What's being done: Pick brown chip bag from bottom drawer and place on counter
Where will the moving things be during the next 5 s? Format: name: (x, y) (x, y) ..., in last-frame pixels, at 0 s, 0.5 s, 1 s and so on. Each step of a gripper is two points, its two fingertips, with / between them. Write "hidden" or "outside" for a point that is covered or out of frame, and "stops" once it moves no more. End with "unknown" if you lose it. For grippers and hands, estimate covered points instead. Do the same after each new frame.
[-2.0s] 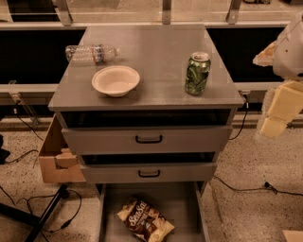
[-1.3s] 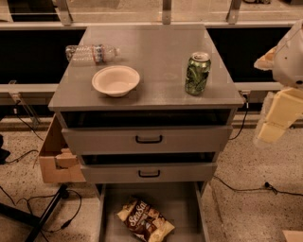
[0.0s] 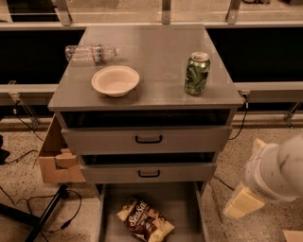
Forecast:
robot gripper with yellow fingers: (228, 215)/(256, 141) (220, 218)/(251, 152) (211, 221)/(244, 160) (191, 231)/(226, 181) (178, 234)/(213, 196) (171, 233)/(204, 198) (164, 230)/(194, 198) (154, 222)/(183, 193) (151, 219)/(177, 194) (149, 222)/(173, 200) (147, 226)/(169, 207)

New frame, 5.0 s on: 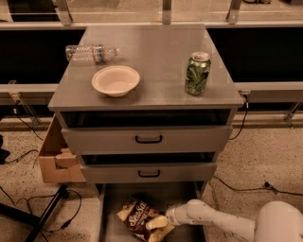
brown chip bag: (145, 221) (145, 221) (142, 222) (137, 225) (135, 227) (131, 227) (129, 230) (129, 236) (121, 233) (119, 231) (127, 229)
robot gripper with yellow fingers: (147, 226)/(169, 207) (144, 228)/(163, 209) (145, 230)/(157, 217) (147, 231)/(152, 225) (148, 231)/(150, 227) (145, 229)/(148, 225) (144, 229)/(146, 225) (145, 235)/(148, 230) (140, 233)/(143, 227) (140, 231)/(143, 225) (151, 230)/(155, 223)

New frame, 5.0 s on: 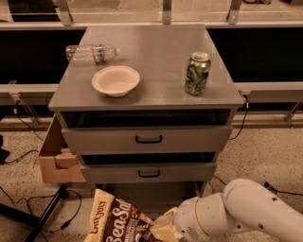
brown chip bag: (127, 229) (125, 224) (132, 208) (143, 182) (160, 136) (175, 93) (181, 65) (189, 48) (223, 32) (237, 24) hidden
robot gripper with yellow fingers: (151, 230)/(155, 223) (151, 225)/(154, 218) (159, 208)/(163, 201) (174, 179)/(177, 173) (193, 131)/(196, 124) (209, 85)/(211, 77) (216, 52)/(218, 43) (223, 35)/(225, 27) (249, 17)/(251, 10) (258, 8)/(259, 2) outside

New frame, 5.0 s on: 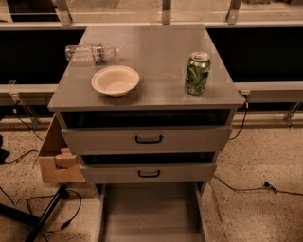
brown chip bag: hidden hidden hidden hidden hidden (190, 3) (169, 10) (166, 17) (164, 20) (163, 26) (162, 38)
robot gripper with yellow fingers: outside outside outside outside outside outside (176, 1)/(181, 4) (172, 8)/(177, 12) (170, 11)/(177, 16) (164, 4)/(183, 18) (154, 2)/(191, 23)

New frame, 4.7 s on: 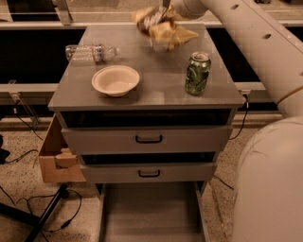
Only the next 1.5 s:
brown chip bag: (163, 28) (162, 42) (161, 47) (161, 47)
robot gripper with yellow fingers: (161, 2)/(185, 19) (150, 2)/(194, 25) (152, 5)/(204, 28) outside

